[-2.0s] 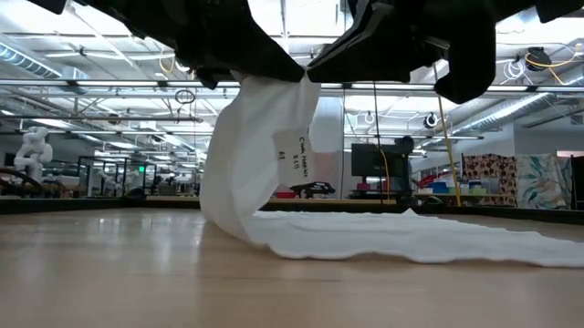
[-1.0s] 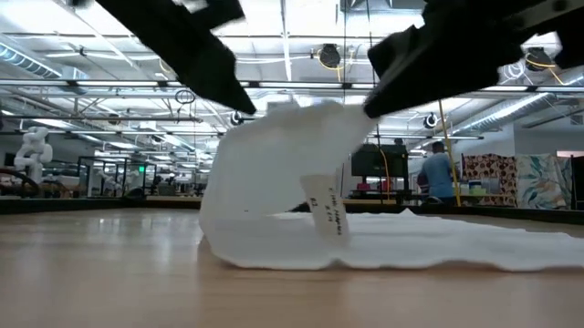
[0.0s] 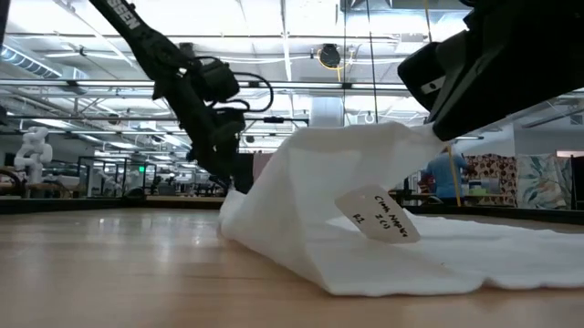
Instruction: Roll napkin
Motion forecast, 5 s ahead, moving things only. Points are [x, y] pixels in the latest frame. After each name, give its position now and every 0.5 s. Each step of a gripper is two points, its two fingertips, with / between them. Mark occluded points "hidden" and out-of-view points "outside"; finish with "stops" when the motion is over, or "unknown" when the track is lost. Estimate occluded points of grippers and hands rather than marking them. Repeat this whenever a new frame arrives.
white cloth napkin: [376, 224] [377, 225] [384, 214] [393, 200] [395, 186] [397, 170] [388, 209] [388, 214] [389, 216] [396, 223] [403, 230]
robot's left gripper: [229, 182]/[239, 179] [232, 198]/[239, 194] [258, 131]/[258, 130] [273, 72]/[273, 72] [254, 76]/[254, 75] [242, 41]/[242, 41] [255, 108]/[256, 108] [256, 120]/[257, 119] [255, 126]/[256, 126] [256, 134]/[257, 134] [263, 139]/[266, 140]
robot's right gripper: [438, 133]/[437, 133] [437, 133]/[436, 133] [488, 145]/[486, 146] outside/[582, 116] outside outside [575, 141]/[573, 141] [577, 162]/[576, 162] [577, 172]/[576, 172] [568, 179]/[552, 174] outside/[574, 178]

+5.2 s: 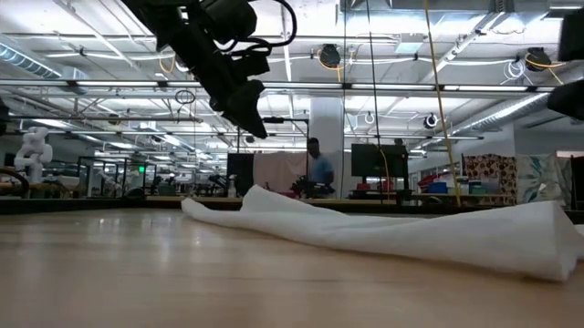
white cloth napkin: [406, 232] [406, 232] [406, 231] [411, 227] [412, 227] [343, 228] [274, 230] [205, 231] [172, 231] [165, 230] [164, 230]
robot's left gripper: [261, 134]/[265, 135] [249, 148]/[252, 149] [235, 167]/[238, 168] [249, 156]/[244, 153] [244, 231]/[235, 235] [189, 231]/[176, 232] [190, 162]/[181, 160] [226, 120]/[207, 108] [118, 240]/[97, 245] [218, 81]/[199, 59] [244, 213]/[200, 227]
robot's right gripper: outside outside/[582, 227] outside outside outside [580, 193]/[580, 193] [457, 155]/[457, 155] [418, 254]/[418, 254] [390, 230]/[390, 230] [361, 199]/[361, 199] [323, 255]/[323, 255]

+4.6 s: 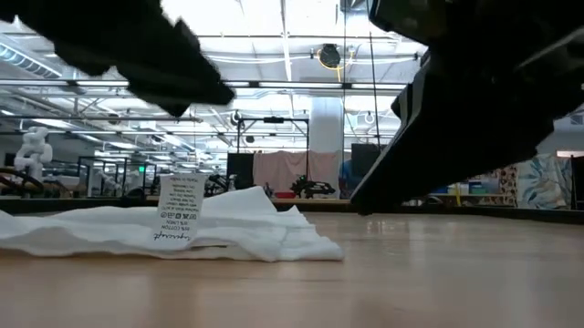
white cloth napkin: [164, 230] [164, 230] [164, 229] [163, 222] [160, 227] [160, 231] [160, 230] [175, 199] [179, 192] stops
robot's left gripper: [234, 102]/[215, 81] [257, 203]/[224, 215] [214, 255]/[202, 264] [206, 223]/[204, 224] [195, 236]/[188, 238] [196, 236]/[179, 239] [197, 230]/[196, 230] [249, 103]/[249, 103] [276, 61]/[276, 61] stops
robot's right gripper: [358, 209]/[358, 209] [322, 255]/[322, 255] [318, 250]/[318, 250] [309, 200]/[309, 200] [293, 234]/[293, 234] [295, 247]/[295, 247] [297, 249]/[297, 249] [294, 249]/[294, 249] [301, 182]/[301, 182] [381, 55]/[366, 52] [314, 76]/[312, 68]

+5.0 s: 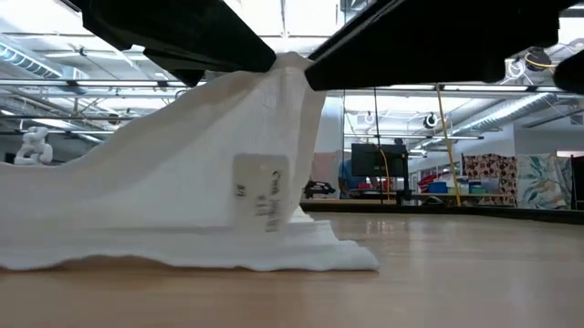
white cloth napkin: [182, 190] [184, 193] [186, 196] [200, 204] [221, 215] [242, 226] [230, 236] [230, 236] [248, 228] [212, 225] [206, 230]
robot's left gripper: [273, 60]/[273, 60] [272, 57]/[269, 50] [108, 84]/[48, 36] outside outside [74, 208]/[60, 218] [84, 213]/[71, 223] [20, 183]/outside [102, 252]/[81, 272] [18, 190]/[14, 190] [27, 202]/[4, 196]
robot's right gripper: [314, 76]/[312, 68] [315, 81]/[315, 81] [321, 93]/[321, 93] [324, 94]/[324, 94] [387, 93]/[387, 93] [433, 151]/[433, 151] [472, 242]/[471, 242] [461, 239]/[461, 239] [464, 244]/[464, 244] [404, 191]/[404, 191] [395, 185]/[395, 185]

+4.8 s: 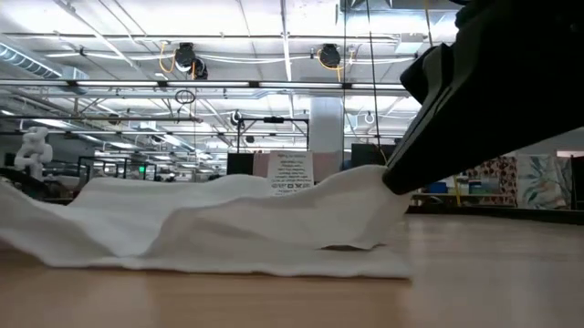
white cloth napkin: [205, 229] [207, 233] [209, 237] [210, 241] [213, 242] stops
robot's left gripper: [4, 209]/outside outside outside outside outside [152, 77]/[145, 66] [216, 62]/[218, 70] [218, 134]/[221, 139] [188, 187]/[191, 194] [190, 191]/[191, 194] [194, 190]/[195, 192]
robot's right gripper: [390, 183]/[390, 183] [411, 195]/[411, 195] [416, 196]/[416, 196] [440, 208]/[436, 207] [499, 219]/[445, 214] [383, 152]/[374, 145] [306, 175]/[305, 175] [302, 157]/[302, 158] [284, 163]/[282, 165] [275, 179]/[274, 182] [281, 187]/[281, 188]

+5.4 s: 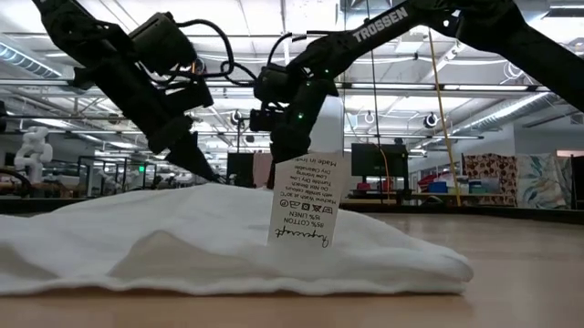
white cloth napkin: [214, 243] [214, 243] [210, 242] [193, 239] [173, 235] [137, 222] [146, 221] [137, 227] stops
robot's left gripper: [212, 175]/[214, 179] [200, 189]/[200, 193] [194, 213]/[194, 219] [200, 210]/[196, 218] [205, 216]/[202, 219] [218, 196]/[216, 199] [222, 219]/[219, 222] [220, 210]/[217, 212] [230, 199]/[228, 201] [228, 203]/[226, 205] [229, 218]/[228, 220]
robot's right gripper: [270, 186]/[270, 185] [272, 188]/[272, 188] [294, 176]/[294, 176] [320, 193]/[319, 193] [321, 216]/[321, 216] [299, 227]/[300, 227] [323, 154]/[326, 155] [343, 189]/[348, 193] [351, 191]/[352, 194] [342, 215]/[343, 215] [342, 206]/[342, 206]

